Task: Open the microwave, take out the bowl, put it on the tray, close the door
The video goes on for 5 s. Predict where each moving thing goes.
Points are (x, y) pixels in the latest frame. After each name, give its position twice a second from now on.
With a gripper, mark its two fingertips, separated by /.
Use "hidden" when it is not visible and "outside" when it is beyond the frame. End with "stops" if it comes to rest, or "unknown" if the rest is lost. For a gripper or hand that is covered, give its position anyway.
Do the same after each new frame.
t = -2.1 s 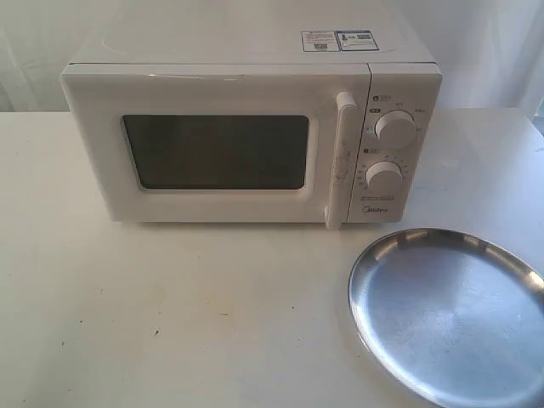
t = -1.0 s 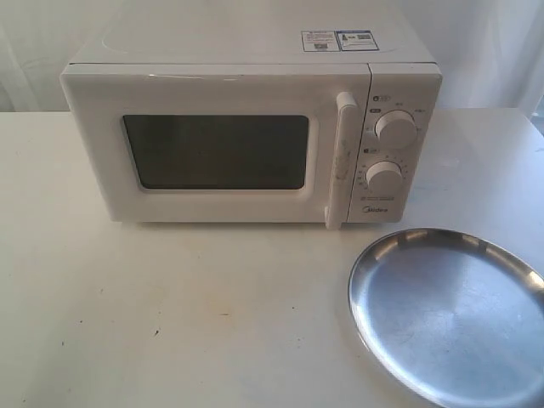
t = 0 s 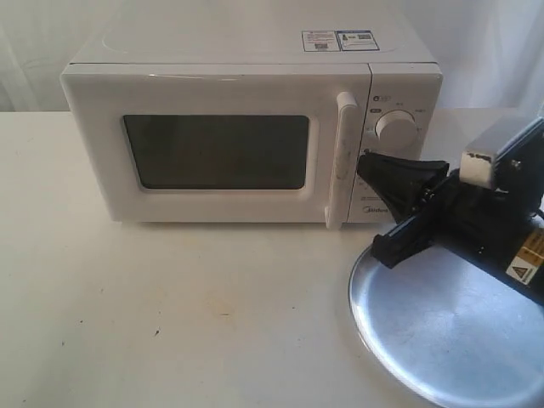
white microwave door: (219, 145) (219, 145) (219, 145) (219, 145) (219, 145) (218, 145) (214, 159) (206, 177) (177, 204) (112, 239) (63, 242)
black robot gripper: (358, 169)/(365, 154) (360, 170)/(364, 158) (352, 173)/(360, 159) (346, 183)/(360, 164) (334, 169)/(356, 146) (330, 159)/(351, 145) (320, 190)/(341, 174) (308, 231)/(324, 213) (298, 259)/(300, 247) (302, 212)/(305, 202) (239, 180)/(248, 170)

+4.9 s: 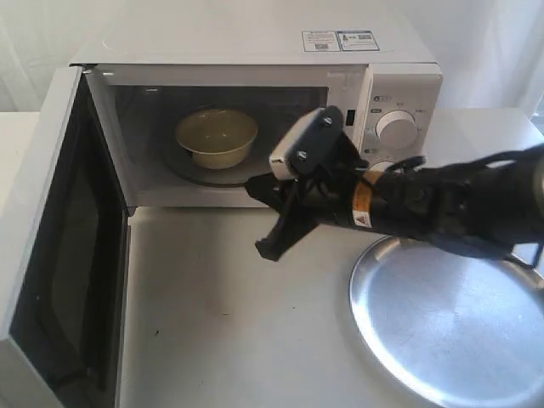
white microwave door: (65, 242) (56, 242) stops
cream bowl: (217, 138) (217, 138) hidden (222, 133) hidden hidden (496, 291) (476, 299) (462, 301) stops
black robot gripper: (246, 187)/(250, 181) (212, 150)/(240, 124) (199, 151)/(226, 124) (202, 150)/(211, 140) (248, 196)/(256, 187) (294, 242)/(302, 235) (405, 287)/(413, 280) (429, 313)/(437, 305) (412, 314)/(428, 303) (406, 311)/(433, 295) (403, 309)/(437, 291)

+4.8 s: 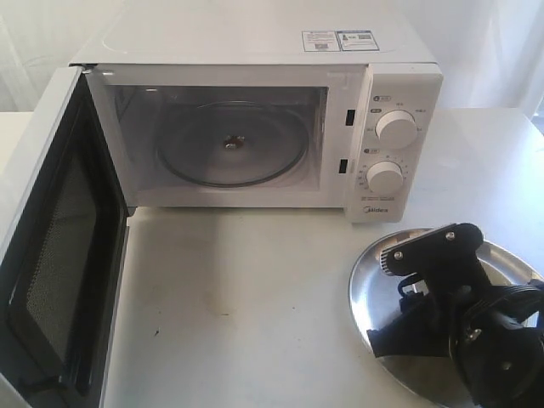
white microwave door: (53, 242) (53, 242) (53, 242) (63, 239) (116, 221) (169, 203) (206, 169) (219, 145) stops
black robot gripper: (403, 309)/(437, 291) outside outside outside outside (98, 183)/(106, 174) (152, 127)/(160, 119) (251, 85)/(261, 72) (352, 140)/(362, 120) (425, 181)/(436, 156) (463, 177)/(476, 148)

